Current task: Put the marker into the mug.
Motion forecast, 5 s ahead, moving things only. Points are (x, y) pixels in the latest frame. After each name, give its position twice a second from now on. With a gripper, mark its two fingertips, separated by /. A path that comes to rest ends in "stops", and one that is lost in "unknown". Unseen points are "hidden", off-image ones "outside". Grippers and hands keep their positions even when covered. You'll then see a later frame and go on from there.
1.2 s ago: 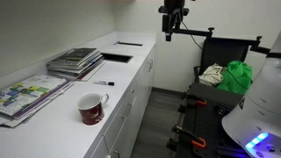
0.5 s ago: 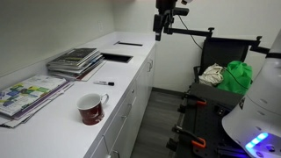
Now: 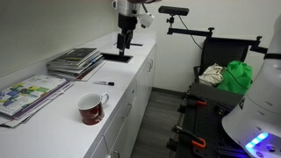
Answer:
marker with black cap: (104, 83) (104, 83) (104, 83) (104, 83) (104, 83) (104, 82) (110, 75) (113, 70) (105, 75) (101, 75) (99, 78)
gripper: (127, 49)/(122, 56) (111, 64)/(105, 72) (109, 73)/(104, 81) (107, 79)/(104, 85) (106, 82)/(104, 85) (105, 82)/(104, 84) (110, 74)/(110, 76) (116, 69)/(116, 71) (107, 75)/(107, 77) (102, 73)/(102, 75) (101, 77)/(101, 78)

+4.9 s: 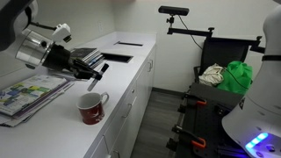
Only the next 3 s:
marker with black cap: (98, 77) (99, 84) (94, 95) (87, 99) (83, 97) (82, 100) (81, 102)
red and white mug: (91, 108) (91, 108) (90, 109) (84, 108) (81, 105) stops
gripper: (100, 76)/(101, 78) (102, 83)/(102, 84) (97, 94)/(97, 96) (89, 97)/(89, 99) (85, 93)/(86, 96) (77, 86)/(83, 94) (79, 73)/(88, 78)

